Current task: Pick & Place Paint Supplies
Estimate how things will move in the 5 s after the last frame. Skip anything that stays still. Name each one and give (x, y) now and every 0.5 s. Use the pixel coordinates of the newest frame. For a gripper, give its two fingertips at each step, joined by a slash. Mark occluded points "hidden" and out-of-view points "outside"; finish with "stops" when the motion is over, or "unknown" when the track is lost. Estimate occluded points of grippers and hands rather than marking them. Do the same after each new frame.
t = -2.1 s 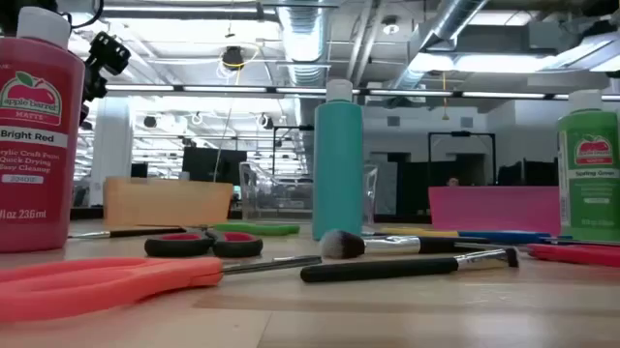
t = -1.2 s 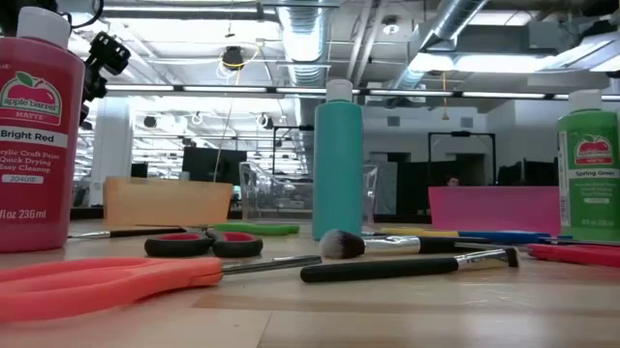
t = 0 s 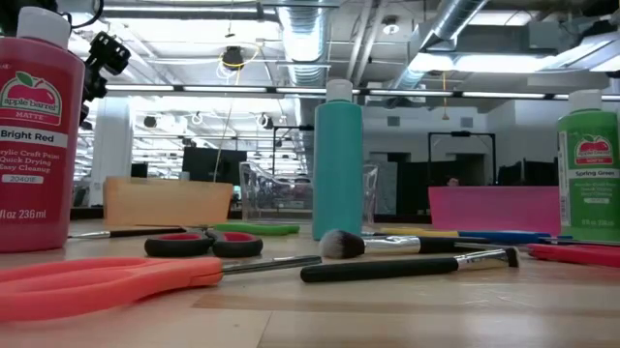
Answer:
robot's left gripper: (89, 105)/(112, 73) (89, 105)/(112, 73) (136, 84)/(123, 43) outside outside outside outside outside outside outside outside
robot's right gripper: outside outside outside outside outside outside outside (484, 49)/(483, 50) (484, 50)/(483, 52) (491, 2)/(494, 17) outside/(471, 10)

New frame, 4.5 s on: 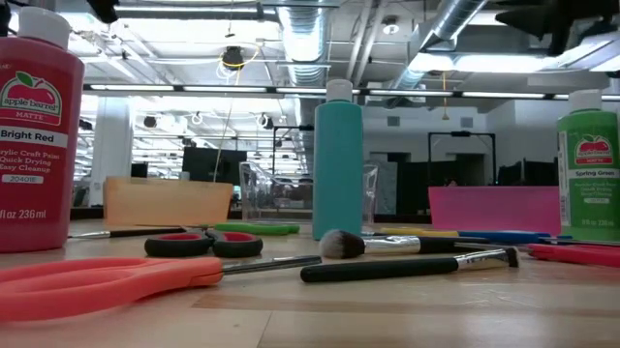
robot's left gripper: outside outside outside outside outside outside outside (154, 32)/(154, 31) outside outside (143, 43)/(143, 43)
robot's right gripper: (491, 2)/(494, 17) outside/(471, 10) outside/(469, 12) outside/(468, 12) outside/(467, 11) outside/(467, 6) outside/(467, 7) outside/(467, 10) outside/(476, 4) outside outside

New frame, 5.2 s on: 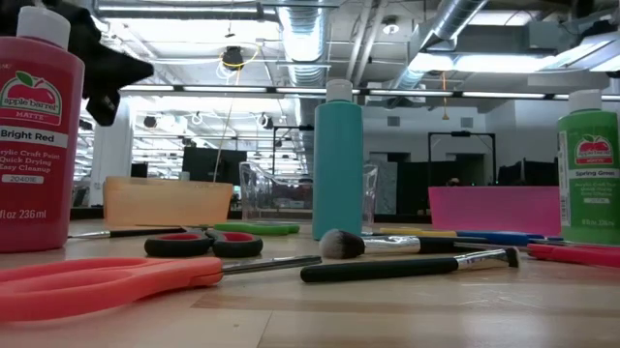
robot's left gripper: (154, 69)/(154, 69) (157, 23)/(157, 22) outside outside outside outside outside (157, 44)/(157, 44) (179, 27)/(179, 27) outside (245, 18)/(246, 17)
robot's right gripper: outside outside outside outside outside outside outside outside outside/(517, 5) (516, 4)/(516, 5) (510, 17)/(510, 18)

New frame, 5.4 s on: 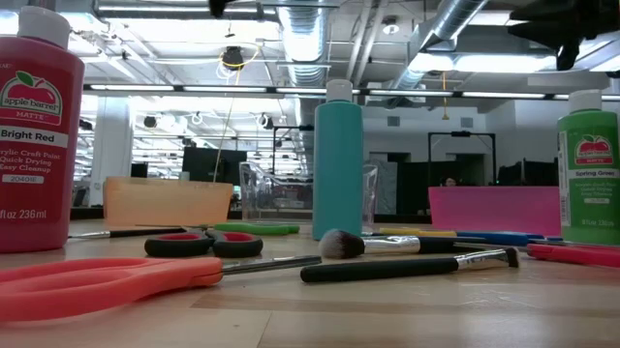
teal paint bottle: (338, 162) (338, 162) (338, 162) (338, 162) (338, 162) (338, 162) (338, 162) (337, 155) (332, 104) (265, 88) (197, 101)
robot's left gripper: outside (347, 38)/(353, 9) (379, 59)/(387, 23) (357, 78)/(365, 47) (353, 89)/(358, 74) (351, 93)/(358, 74) (351, 97)/(356, 80) (352, 95)/(354, 86) (344, 63)/(347, 52) (251, 15)/(257, 8) (194, 70)/(203, 69)
robot's right gripper: (510, 15)/(507, 28) (511, 11)/(507, 33) (512, 13)/(507, 36) (513, 11)/(507, 34) (513, 11)/(507, 35) (513, 11)/(507, 35) (513, 16)/(507, 39) stops

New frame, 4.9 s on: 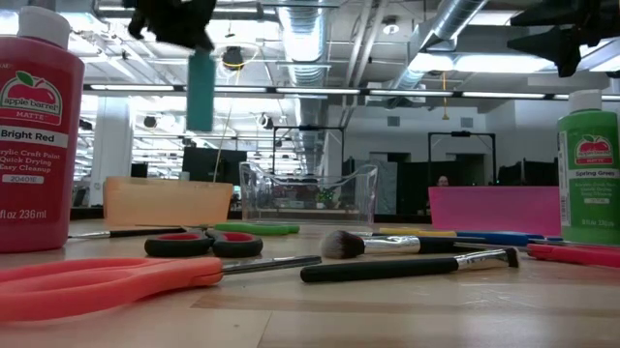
teal paint bottle: (201, 86) (189, 136) (184, 164) (180, 183) stops
robot's left gripper: (203, 49)/(212, 48) (188, 102)/(197, 101) (183, 128)/(192, 128) (183, 144)/(192, 145) (186, 145)/(196, 145) (180, 140)/(204, 140) (177, 103)/(201, 98) (196, 66)/(216, 53) (243, 23)/outside outside outside

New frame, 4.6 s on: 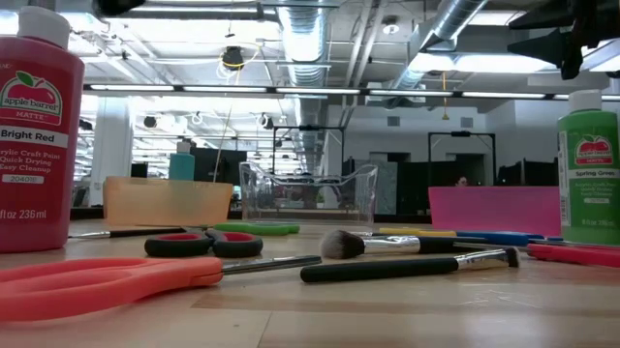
red paint bottle: (31, 133) (31, 133) (31, 133) (31, 133) (33, 133) (59, 123) (124, 75) (191, 24) (205, 18) (187, 39) (168, 48)
robot's left gripper: outside outside (102, 28)/outside (87, 45)/outside (90, 70)/(76, 34) (103, 60)/(99, 44) (155, 36)/(159, 20) outside outside (184, 5)/outside (157, 17)/(169, 15)

